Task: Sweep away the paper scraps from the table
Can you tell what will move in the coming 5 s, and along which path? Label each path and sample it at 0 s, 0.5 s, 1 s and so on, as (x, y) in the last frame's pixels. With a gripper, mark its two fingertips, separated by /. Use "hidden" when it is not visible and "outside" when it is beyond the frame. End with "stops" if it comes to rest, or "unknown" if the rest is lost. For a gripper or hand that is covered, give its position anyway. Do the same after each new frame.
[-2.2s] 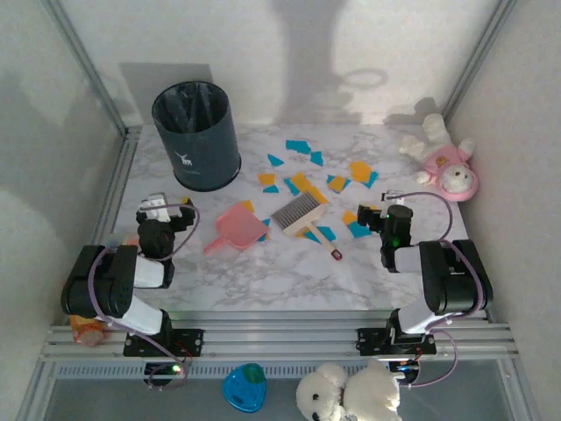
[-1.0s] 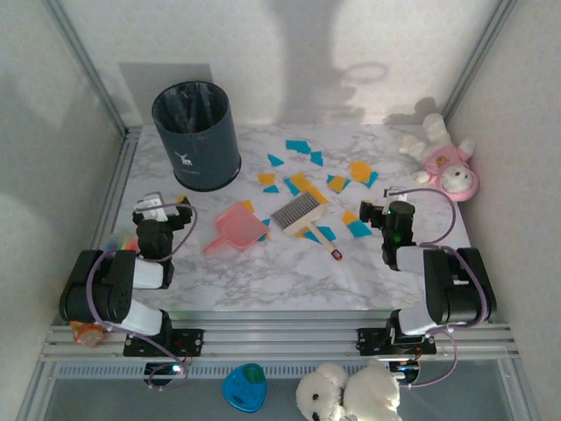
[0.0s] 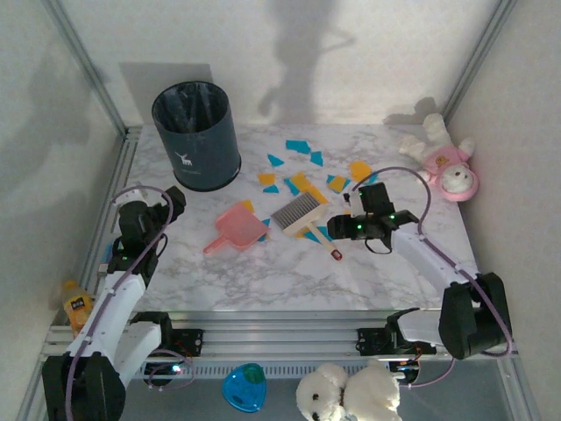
beige hand brush: (304, 220) (304, 220) (305, 220) (306, 218) (305, 213) (301, 203) (295, 204) (291, 208) (287, 215) (289, 219) (285, 205)
robot's left gripper: (147, 206)/(172, 190) (158, 208)/(183, 193) (159, 207)/(184, 192) (161, 207)/(187, 193) (184, 195)/(214, 194) (242, 205)/(260, 234) (262, 207)/(269, 237) (269, 200)/(275, 225) (277, 206)/(278, 223) (278, 213)/(277, 219) (277, 203)/(280, 209)
robot's right gripper: (331, 229)/(349, 228) (328, 248)/(342, 245) (328, 255)/(339, 252) (329, 254)/(336, 252) (327, 247)/(332, 245) (324, 240)/(328, 239) (318, 241)/(323, 239) (316, 245)/(321, 243) (312, 250)/(318, 248) (308, 248)/(319, 244) (308, 203)/(330, 196)

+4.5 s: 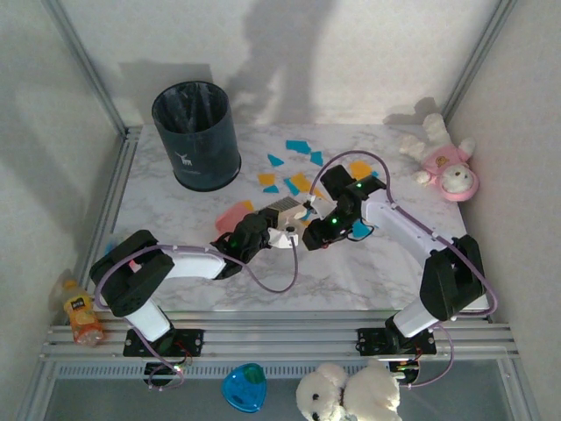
beige hand brush: (289, 219) (284, 205) (280, 190) (283, 178) (288, 173) (291, 188) (293, 203) (293, 208) (294, 208) (299, 204) (312, 199)
robot's left gripper: (278, 212)/(278, 218) (278, 202)/(280, 208) (277, 183)/(282, 188) (279, 179)/(285, 184) (269, 178)/(273, 184) (275, 198)/(275, 205) (277, 206)/(276, 212) (278, 208)/(277, 215) (278, 206)/(277, 216) (272, 178)/(276, 201) (224, 153)/(252, 171)
robot's right gripper: (308, 247)/(320, 243) (307, 202)/(329, 195) (307, 181)/(329, 174) (300, 175)/(318, 168) (304, 181)/(315, 165) (301, 196)/(304, 175) (295, 204)/(294, 186) (291, 200)/(290, 188) (288, 193)/(288, 186) (297, 175)/(301, 171) (315, 177)/(321, 174)

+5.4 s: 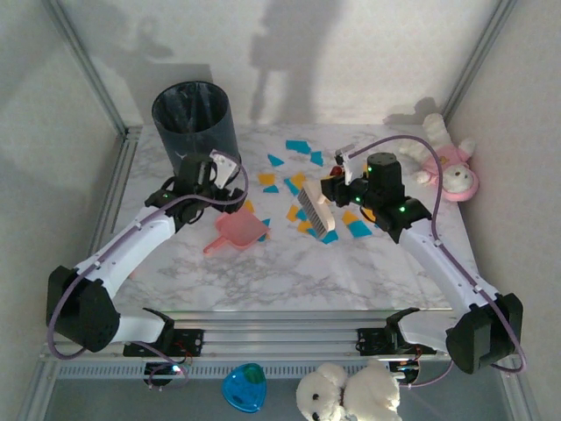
beige hand brush: (320, 203) (321, 204) (322, 205) (322, 206) (322, 207) (321, 206) (306, 205) (281, 208) (262, 211) (263, 211) (281, 214)
pink dustpan: (238, 228) (238, 228) (238, 228) (238, 228) (241, 230) (241, 219) (231, 195) (223, 186) (219, 189) (221, 193) (229, 206)
blue paper scrap: (262, 233) (262, 233) (262, 233) (262, 233) (262, 233) (262, 233) (262, 233) (262, 233) (262, 233) (266, 235) (274, 237)
robot's left gripper: (214, 177)/(240, 192) (205, 222)/(227, 238) (203, 232)/(226, 249) (208, 242)/(223, 254) (215, 248)/(223, 256) (215, 247)/(220, 252) (204, 216)/(210, 221) (194, 213)/(200, 218) (189, 214)/(195, 220) (189, 218)/(195, 223) (199, 229)/(203, 235)
robot's right gripper: (322, 181)/(327, 178) (323, 184)/(329, 181) (323, 185)/(329, 182) (323, 184)/(328, 181) (322, 184)/(328, 181) (322, 184)/(328, 181) (313, 181)/(319, 179) (283, 181)/(287, 180) (269, 180)/(274, 180) (268, 182)/(273, 182) (288, 185)/(294, 185)

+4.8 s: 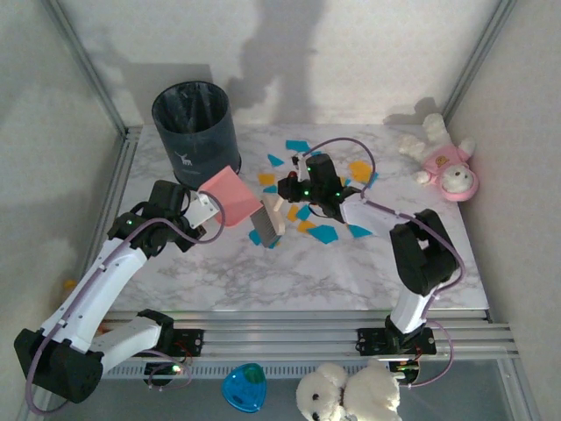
beige hand brush: (272, 213) (295, 215) (318, 217) (341, 219) (327, 222) (314, 226) (300, 229) (311, 225) (326, 223) (338, 229) (323, 232)
pink dustpan: (226, 199) (234, 217) (241, 235) (249, 253) (251, 251) (253, 250) (255, 248) (257, 248) (259, 248) (263, 248) (267, 248)
blue paper scrap: (258, 234) (266, 234) (274, 234) (281, 234) (281, 234) (281, 235) (280, 235) (276, 241) (273, 246) (277, 246) (280, 246)
blue paper scrap: (271, 237) (279, 237) (287, 237) (295, 238) (294, 238) (293, 238) (293, 239) (287, 242) (282, 246) (285, 246) (288, 246)
blue paper scrap: (323, 233) (323, 233) (323, 233) (323, 233) (323, 233) (323, 233) (323, 233) (323, 233) (323, 233) (323, 233) (309, 239)
orange paper scrap: (306, 226) (306, 226) (306, 226) (306, 226) hidden hidden hidden hidden (295, 234) stops
robot's left gripper: (194, 222)/(200, 228) (205, 246)/(208, 253) (212, 261)/(215, 268) (215, 260)/(218, 267) (217, 259)/(219, 266) (221, 256)/(223, 262) (223, 253)/(226, 259) (224, 253)/(226, 259) (225, 254)/(228, 260) (230, 252)/(232, 258) (234, 252)/(236, 258)
robot's right gripper: (279, 186)/(285, 186) (291, 186)/(297, 184) (308, 181)/(315, 180) (337, 193)/(344, 191) (325, 203)/(331, 200) (307, 204)/(313, 201) (292, 208)/(297, 204) (286, 207)/(292, 203) (317, 198)/(324, 195) (329, 207)/(336, 204) (312, 214)/(319, 211)

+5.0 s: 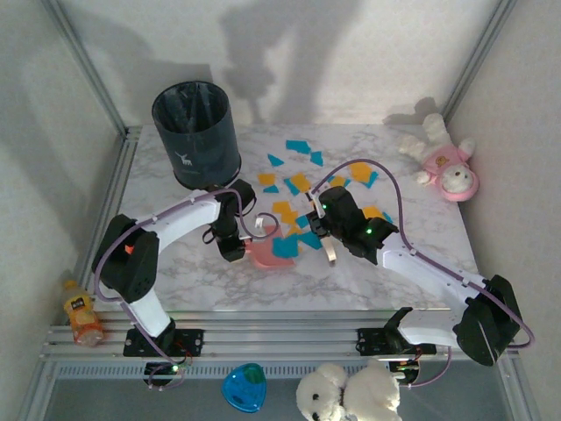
beige hand brush: (323, 232) (314, 232) (313, 232) (309, 234) (302, 235) (312, 227) (333, 224) (342, 224) (338, 225) stops
pink dustpan: (267, 248) (269, 247) (270, 246) (270, 246) (272, 246) (274, 244) (280, 227) (287, 184) (291, 141) (276, 111) (260, 94)
blue paper scrap: (280, 246) (279, 246) (278, 246) (275, 246) (271, 247) (271, 246) (279, 228) (285, 187) (288, 145) (273, 113) (256, 96)
blue paper scrap: (288, 246) (287, 246) (286, 246) (283, 246) (278, 246) (279, 243) (286, 225) (292, 183) (293, 140) (277, 109) (259, 92)
blue paper scrap: (309, 239) (297, 242) (292, 243) (288, 243) (282, 243) (282, 240) (290, 220) (295, 178) (295, 134) (279, 103) (260, 86)
small blue paper scrap: (304, 220) (302, 220) (302, 220) (297, 221) (293, 222) (294, 221) hidden (295, 221) stops
orange paper scrap: (295, 232) (290, 232) (288, 232) (287, 232) (285, 232) (285, 229) (290, 209) (293, 166) (289, 122) (271, 92) (251, 76)
robot's left gripper: (234, 251)/(236, 258) (237, 250)/(239, 257) (237, 250)/(239, 257) (238, 250)/(240, 256) (240, 251)/(242, 257) (241, 251)/(243, 257) (247, 240)/(250, 246) (255, 207)/(260, 212) (264, 169)/(270, 173) (257, 143)/(263, 145) (247, 126)/(253, 127)
robot's right gripper: (312, 214)/(318, 211) (301, 214)/(307, 210) (311, 208)/(318, 205) (301, 213)/(307, 210) (293, 214)/(300, 211) (306, 207)/(313, 203) (336, 202)/(344, 200) (340, 203)/(347, 201) (337, 204)/(344, 202) stops

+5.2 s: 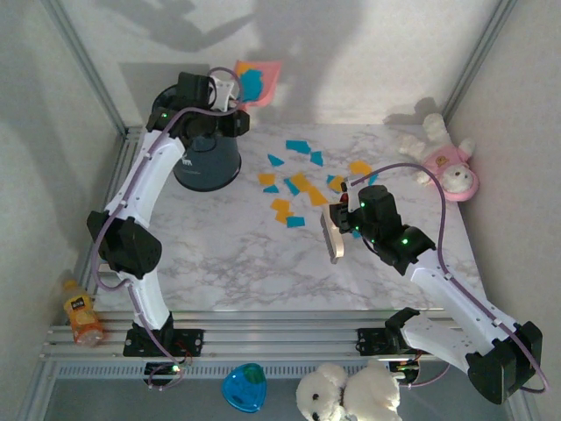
beige hand brush: (335, 227) (335, 227) (335, 227) (335, 227) (335, 227) (335, 227) (335, 227) (335, 227) (335, 227) (337, 226) (359, 218)
pink dustpan: (254, 87) (234, 78) (226, 78) (219, 78) (213, 80) (209, 84) (206, 84) (203, 85) (206, 82) (220, 75) (278, 115)
blue paper scrap: (249, 89) (231, 82) (221, 84) (213, 85) hidden hidden hidden hidden hidden hidden hidden
blue paper scrap: (252, 86) (233, 79) (222, 80) (213, 82) (207, 83) hidden hidden hidden hidden hidden hidden
blue paper scrap: (252, 80) (234, 73) (224, 75) (214, 77) (207, 79) hidden hidden hidden hidden hidden hidden
orange paper scrap: (244, 70) (225, 69) hidden hidden hidden hidden hidden hidden hidden hidden hidden
robot's left gripper: (242, 122)/(249, 122) (233, 113)/(238, 111) (231, 118)/(235, 114) (226, 113)/(228, 108) (223, 113)/(224, 107) (223, 115)/(222, 109) (220, 116)/(218, 109) (218, 112)/(214, 105) (216, 103)/(215, 97) (225, 114)/(231, 112) (255, 150)/(262, 153)
robot's right gripper: (334, 205)/(340, 204) (333, 205)/(340, 203) (333, 205)/(340, 203) (334, 205)/(340, 203) (334, 205)/(340, 203) (334, 205)/(340, 203) (334, 205)/(340, 203) (334, 205)/(340, 203) (334, 205)/(341, 203) (335, 204)/(342, 202) (359, 195)/(367, 194)

